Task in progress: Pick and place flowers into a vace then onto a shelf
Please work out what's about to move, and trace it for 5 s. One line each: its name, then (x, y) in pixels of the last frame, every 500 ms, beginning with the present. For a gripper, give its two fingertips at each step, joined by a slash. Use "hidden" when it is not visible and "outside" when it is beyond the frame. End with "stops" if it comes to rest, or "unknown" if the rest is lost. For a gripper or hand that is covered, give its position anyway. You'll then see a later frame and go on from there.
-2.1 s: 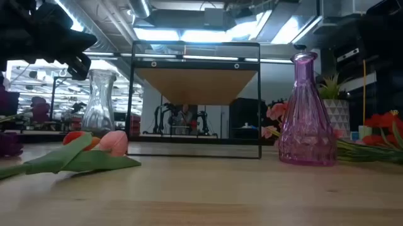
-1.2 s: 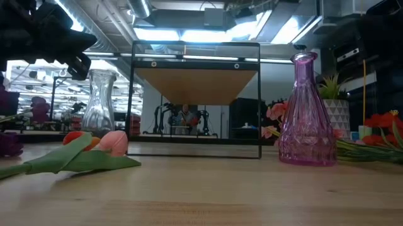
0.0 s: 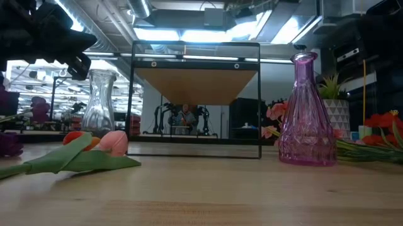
robot's left gripper: (94, 39)/(94, 39) (94, 39)/(94, 39) (94, 39)/(94, 39) (94, 39)/(94, 39) (95, 40)/(94, 39) (95, 39)/(94, 39) (95, 39)/(94, 39) (100, 21)/(100, 21) (110, 21)/(110, 21) (122, 39)/(122, 39) (123, 39)/(123, 39)
robot's right gripper: (360, 12)/(355, 15) (360, 12)/(356, 15) (360, 12)/(356, 15) (360, 12)/(356, 15) (360, 12)/(355, 15) (343, 29)/(339, 31) (342, 29)/(339, 31) (330, 27)/(327, 29) (315, 20)/(315, 20) (292, 37)/(292, 37) (302, 23)/(302, 23)

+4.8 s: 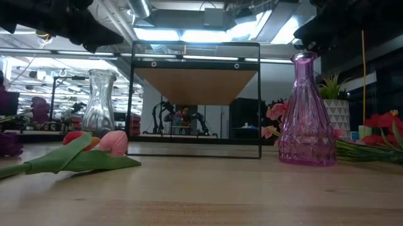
pink flower bunch: (327, 135) (327, 135) (327, 135) (327, 135) (327, 135) (327, 135) (327, 135) (327, 135) (325, 137) (321, 141) (321, 144)
robot's left gripper: (123, 40)/(123, 40) (123, 39)/(123, 39) (124, 33)/(124, 33) (124, 33)/(124, 33) (124, 35)/(124, 35) (117, 29)/(116, 29) (114, 38)/(114, 38) (115, 39)/(114, 39) stops
robot's right gripper: (294, 28)/(293, 29) (323, 27)/(323, 27) (364, 25)/(364, 25) (399, 49)/(399, 49) (390, 62)/(386, 68) (390, 62)/(386, 79) (400, 113)/(400, 121) outside (377, 151)/(383, 152) (366, 152)/(374, 152) (373, 165)/(377, 164)

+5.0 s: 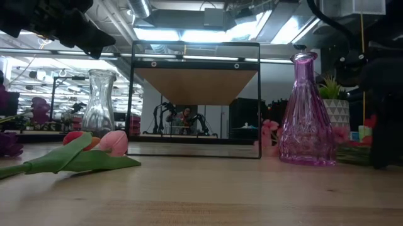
pink flower bunch: (321, 144) (309, 131) (312, 112) (307, 68) (302, 24) (306, 14) (310, 5) (315, 11) (319, 15) (310, 16) (306, 16)
robot's left gripper: (114, 41)/(114, 41) (114, 41)/(114, 41) (114, 42)/(114, 42) (114, 41)/(114, 41) (114, 41)/(114, 41) (123, 29)/(123, 29) stops
robot's right gripper: (373, 165)/(377, 164) (373, 140)/(373, 140) (364, 120)/(365, 120) (342, 75)/(342, 75) (317, 42)/(317, 42) (317, 37)/(317, 37) (309, 4)/(309, 4) outside outside outside outside

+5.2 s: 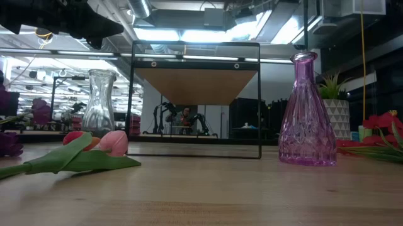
pink flower bunch: (306, 16) (304, 21) (299, 26) (297, 29) (302, 31) (297, 37) (298, 41) stops
robot's left gripper: (123, 29)/(123, 29) (123, 29)/(123, 29) (123, 30)/(123, 29) (123, 30)/(123, 30) (121, 38)/(120, 38) stops
robot's right gripper: outside outside outside outside outside outside (272, 9)/(271, 11) outside/(276, 5) (285, 8)/(282, 18) (304, 11)/(298, 22) (316, 22)/(312, 31)

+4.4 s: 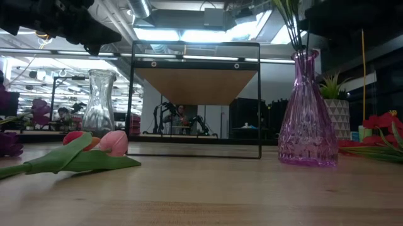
robot's right gripper: (302, 9)/(295, 20) (313, 23)/(308, 32) (325, 42)/(325, 46) (341, 50)/(341, 51) (384, 58)/(385, 58) outside (402, 106)/outside outside (402, 119)/outside (387, 133)/outside (387, 152)/outside

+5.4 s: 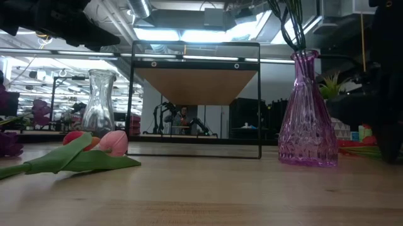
red flower bunch: (380, 143) (377, 142) (374, 138) (366, 117) (346, 81) (325, 45) (313, 24) (306, 11) (309, 10) (310, 13) (310, 18)
robot's left gripper: (119, 41)/(119, 41) (119, 41)/(119, 41) (119, 41)/(119, 41) (119, 41)/(119, 41) (119, 42)/(119, 42) (119, 42)/(119, 42) (120, 37)/(120, 37) (121, 34)/(121, 34) stops
robot's right gripper: (390, 161)/outside (391, 162)/outside outside (401, 117)/(402, 117) (380, 82)/(381, 82) (337, 49)/(338, 49) (321, 27)/(321, 28) (313, 5)/(313, 5) outside outside outside

